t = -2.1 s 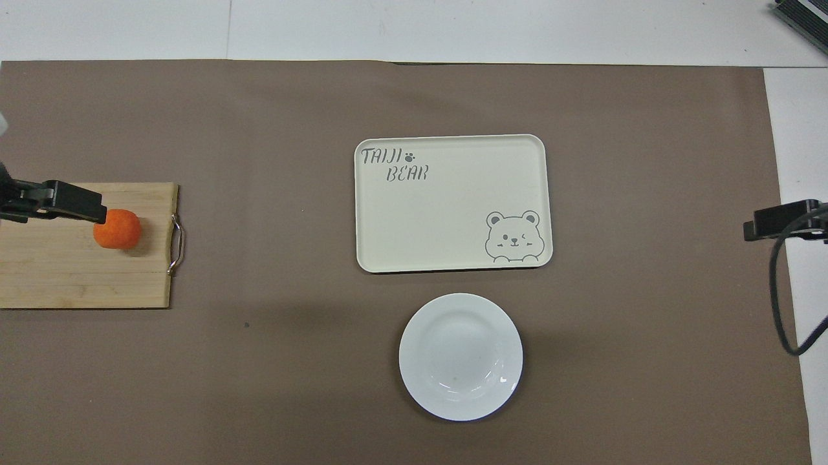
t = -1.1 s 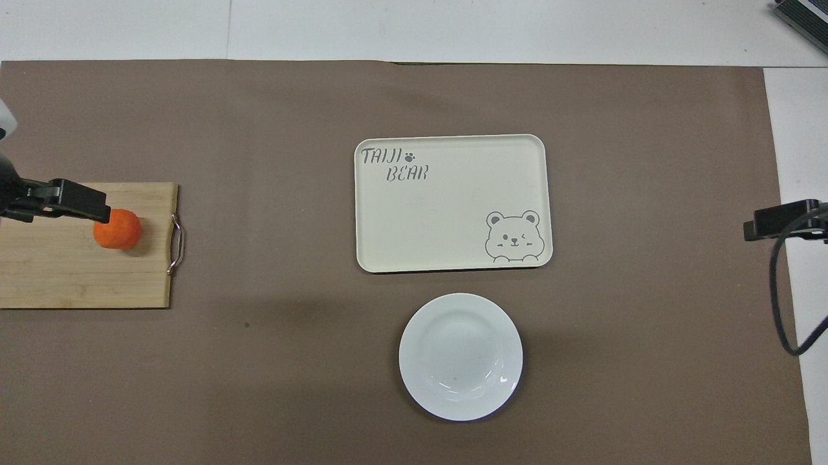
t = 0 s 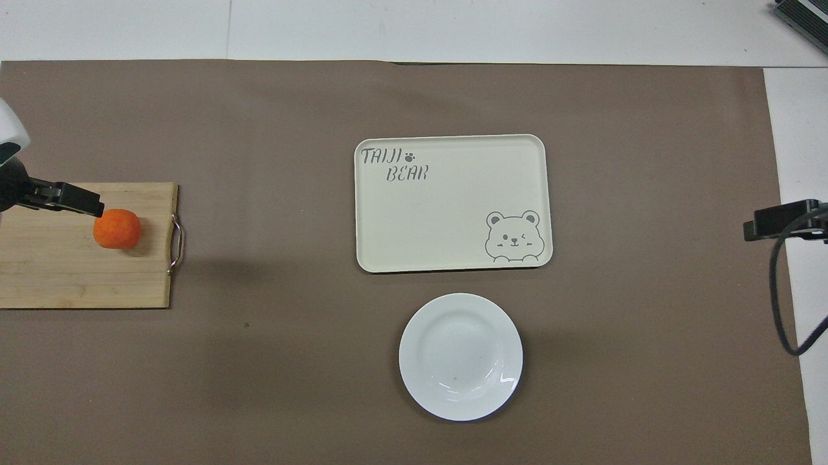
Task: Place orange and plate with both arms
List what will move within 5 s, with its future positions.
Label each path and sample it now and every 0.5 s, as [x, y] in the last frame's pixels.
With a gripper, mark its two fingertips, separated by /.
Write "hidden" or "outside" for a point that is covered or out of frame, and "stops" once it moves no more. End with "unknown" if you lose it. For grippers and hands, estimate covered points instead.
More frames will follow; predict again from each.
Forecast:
orange: [116, 229] [116, 229] [116, 229] [112, 229] [109, 227] [92, 217] [75, 212] [114, 220] [230, 246] [317, 269] hidden
robot's left gripper: [99, 209]/[41, 203] [116, 208]/[65, 203] [127, 212]/[79, 208] [138, 224]/[95, 221] [136, 224]/[101, 222] [116, 209]/[78, 206] [113, 208]/[68, 208] [184, 218]/[137, 220] [280, 241]/[236, 244] [393, 279]/[353, 285] [450, 315]/[413, 322]
robot's right gripper: [826, 236]/[752, 232] [826, 236]/[752, 232] [825, 236]/[752, 232] [825, 236]/[752, 232] [825, 236]/[751, 232] [825, 236]/[752, 232] [825, 236]/[752, 233] [825, 237]/[752, 233] [809, 239]/[739, 237] [743, 235]/[686, 231] [674, 244]/[632, 237]

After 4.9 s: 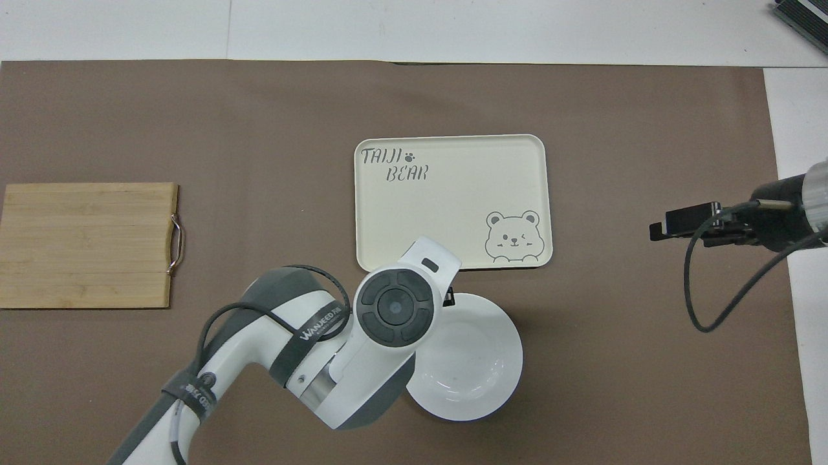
robot's left gripper: [434, 303]/[397, 309] [475, 336]/[440, 344] [462, 305]/[413, 318] [368, 246]/[313, 255] [237, 197]/[176, 198] [130, 193]/[65, 195] [90, 220]/[19, 221] [82, 229]/[10, 230] [85, 225]/[12, 226] [87, 219]/[14, 219] [86, 218]/[13, 219]
robot's right gripper: [692, 242]/[645, 235] [668, 242]/[632, 234] [662, 236]/[628, 226] [616, 249]/[590, 233] [591, 264]/[570, 250] [571, 303]/[554, 298] [555, 334]/[541, 335] [527, 345]/[511, 347] [526, 352]/[510, 354] [512, 352]/[494, 354] [501, 354]/[493, 355]

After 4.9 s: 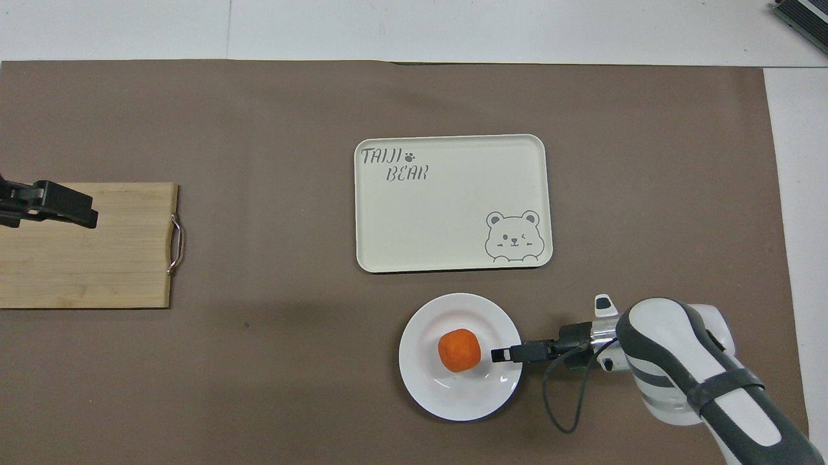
orange: [459, 350] [424, 346] [430, 347] [453, 264] [465, 204] [445, 190] [429, 174] [431, 183] [437, 190] stops
white round plate: [461, 357] [453, 354] [453, 345] [456, 257] [452, 193] [437, 178] [442, 183] [444, 199] [445, 211] stops
robot's right gripper: [505, 353]/[492, 355] [497, 352]/[496, 352] [503, 322]/[503, 322] [508, 252]/[507, 251] [501, 200]/[501, 199] [482, 188]/[482, 187] [488, 196]/[487, 195] [486, 213]/[485, 213] [490, 215]/[489, 214] [502, 215]/[491, 209] [545, 198]/[520, 191]

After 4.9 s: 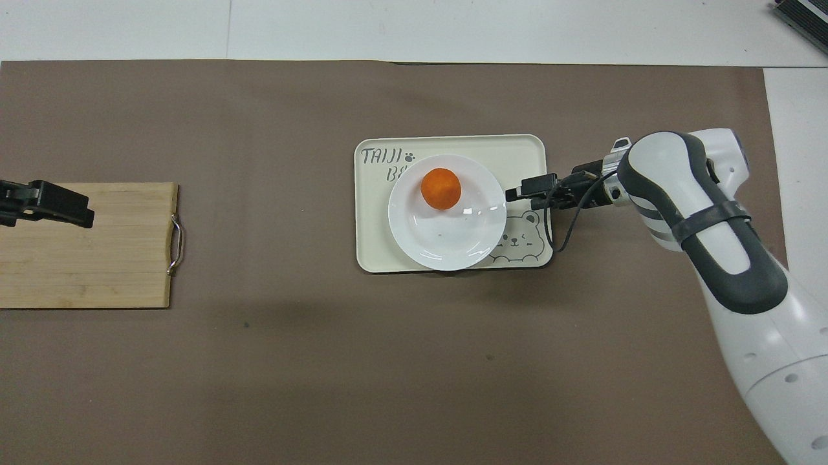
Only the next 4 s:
robot's right gripper: [539, 201]/[515, 193] [602, 184]/[564, 184] [667, 183]/[620, 186] [723, 208]/[668, 196] [788, 233]/[725, 222] [818, 235]/[747, 227] [823, 237]/[749, 231] [818, 221]/[744, 218] [821, 223]/[746, 220]

